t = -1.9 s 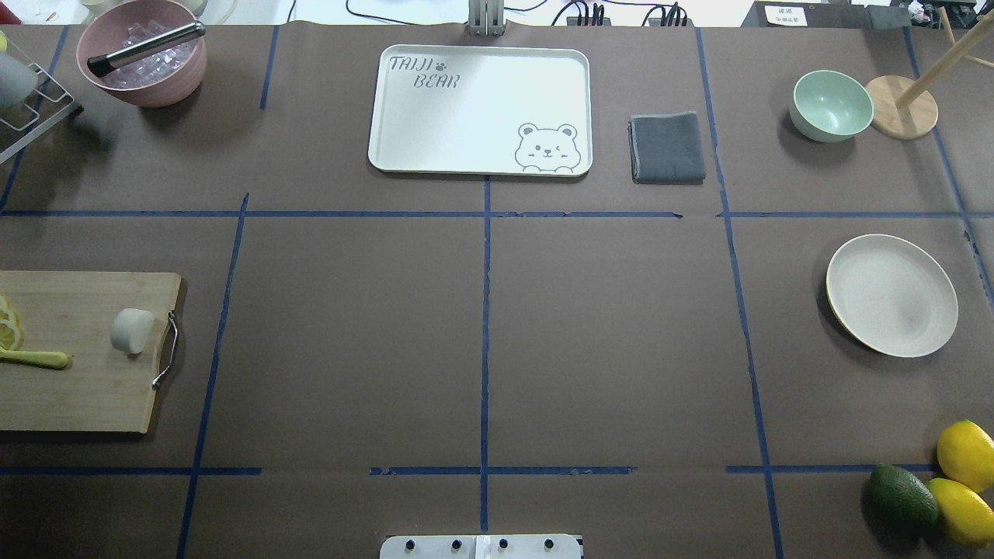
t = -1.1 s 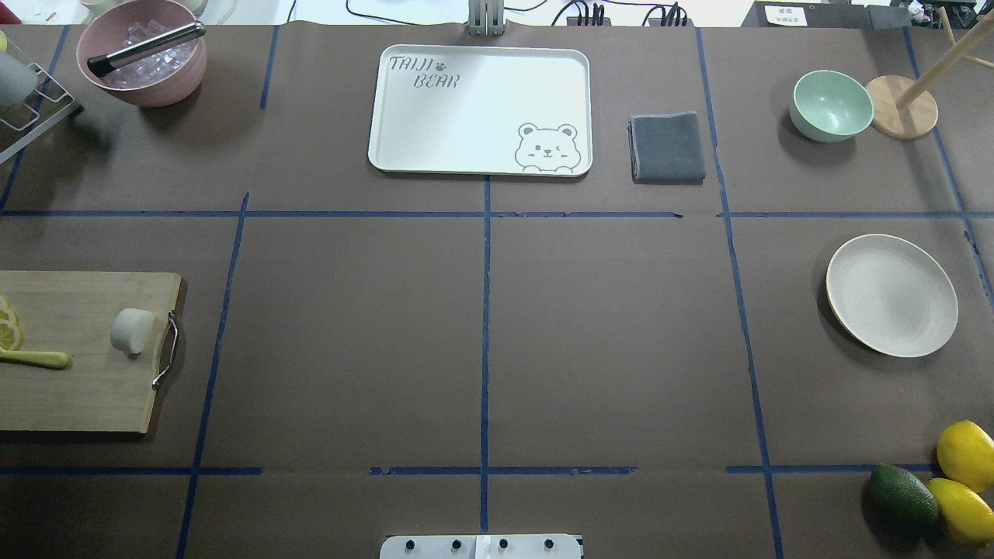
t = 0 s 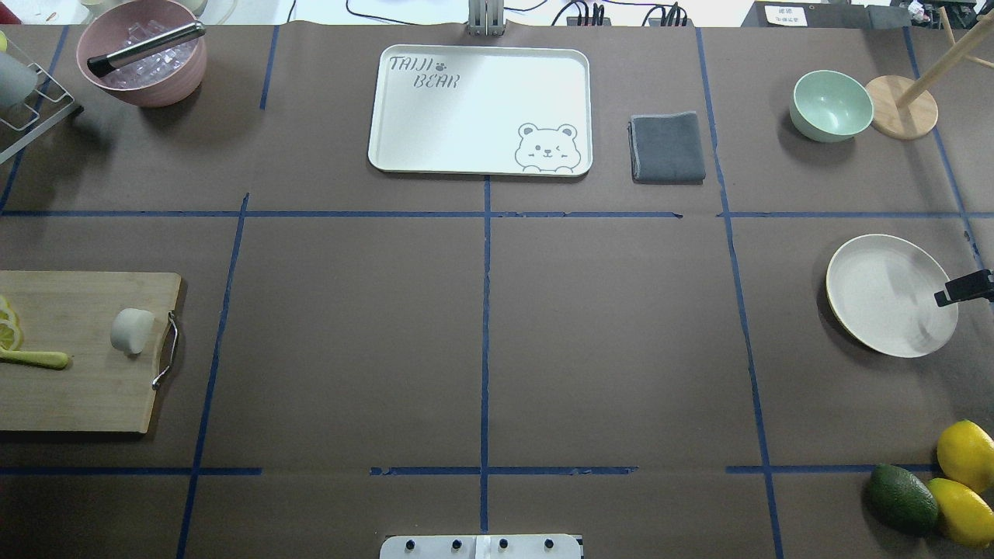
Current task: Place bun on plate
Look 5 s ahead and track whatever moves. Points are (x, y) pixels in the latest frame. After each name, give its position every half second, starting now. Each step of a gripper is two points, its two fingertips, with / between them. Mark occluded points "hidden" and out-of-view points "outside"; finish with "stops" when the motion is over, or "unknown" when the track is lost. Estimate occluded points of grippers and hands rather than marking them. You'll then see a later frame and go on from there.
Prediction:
round white plate: (892, 295) (871, 288) (851, 281) (757, 265) (594, 263) (499, 288) (472, 303) stops
robot's right gripper: (944, 299)/(991, 295) (939, 304)/(971, 301) (928, 282)/(931, 282) (829, 238)/(831, 237) (652, 241)/(654, 241) (550, 282)/(552, 281) (526, 292)/(551, 291) (568, 245)/(623, 249) (709, 207)/(766, 199) (934, 184)/(990, 162) outside

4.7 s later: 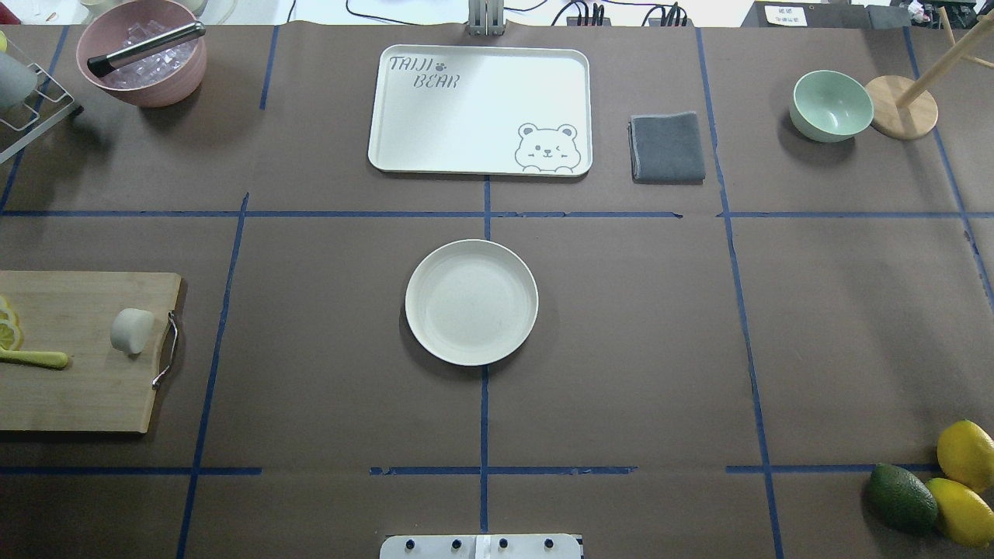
white bun: (134, 329) (134, 329) (134, 329) (134, 329) (134, 329) (136, 328) (139, 327) (159, 318) (260, 304) (439, 302) (479, 306)
robot's left gripper: outside outside outside outside/(51, 252) (84, 288)/(139, 298) (107, 318)/(158, 330) (126, 321)/(149, 327) (160, 306)/(177, 309) (283, 288)/(301, 288) (441, 293)/(458, 290) (468, 302)/(493, 299)

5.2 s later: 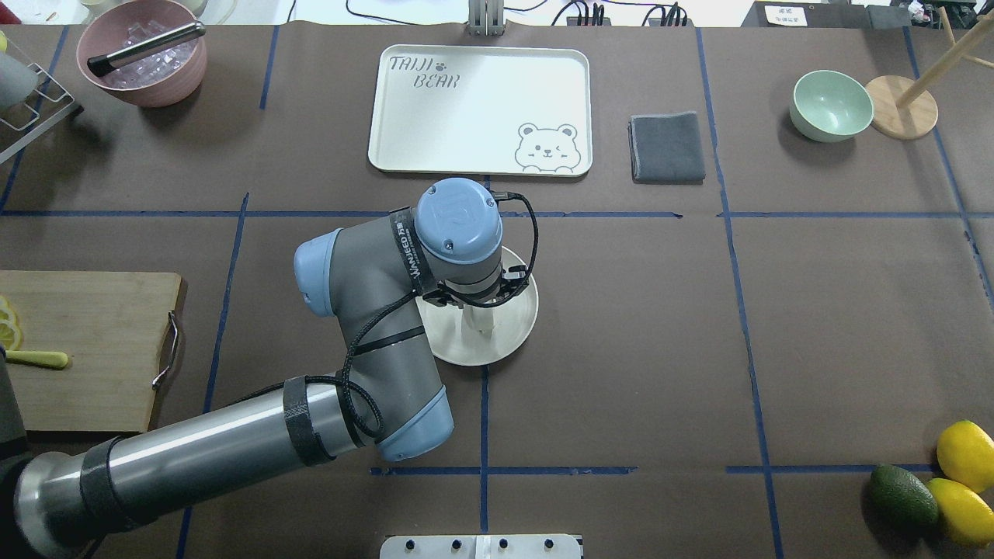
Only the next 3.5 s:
robot's left gripper: (458, 299)/(497, 294) (387, 269)/(450, 269) (190, 232)/(254, 246) outside outside outside stops

